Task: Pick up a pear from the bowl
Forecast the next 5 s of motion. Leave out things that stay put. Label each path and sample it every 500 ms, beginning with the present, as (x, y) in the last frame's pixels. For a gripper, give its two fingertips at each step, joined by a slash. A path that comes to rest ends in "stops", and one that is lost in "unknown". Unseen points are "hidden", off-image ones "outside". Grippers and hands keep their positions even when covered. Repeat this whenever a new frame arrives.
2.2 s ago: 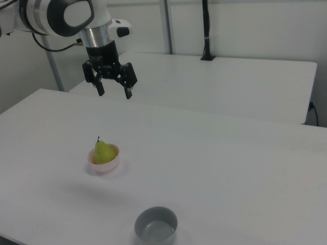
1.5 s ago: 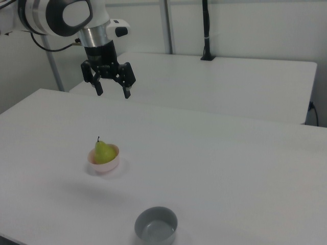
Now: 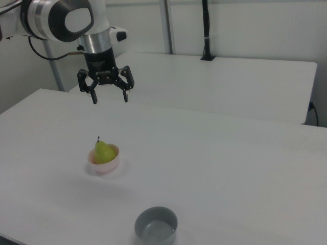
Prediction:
green pear: (104, 153) (104, 153) (104, 153) (104, 153) (104, 153) (105, 153) (105, 153) (103, 137) (101, 117) (108, 108) (121, 105)
gripper: (126, 101)/(98, 103) (109, 110)/(84, 107) (100, 124)/(79, 120) (105, 140)/(84, 137) (111, 148)/(90, 146) (112, 152)/(93, 151) (111, 152)/(96, 151) (110, 145)/(95, 144) (108, 121)/(92, 120) (107, 100)/(91, 99) (127, 102)/(108, 101)

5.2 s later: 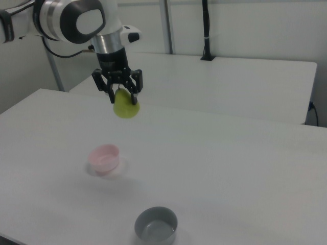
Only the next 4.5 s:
green pear: (126, 104) (149, 121) (172, 138) (187, 151) (190, 160) stops
gripper: (135, 103)/(115, 102) (163, 114)/(144, 113) (184, 136)/(166, 135) (196, 154)/(179, 153) (198, 159)/(181, 157) (203, 153)/(180, 151) (188, 125)/(163, 123) (149, 102)/(122, 99) (120, 93)/(96, 89) (123, 93)/(98, 89)

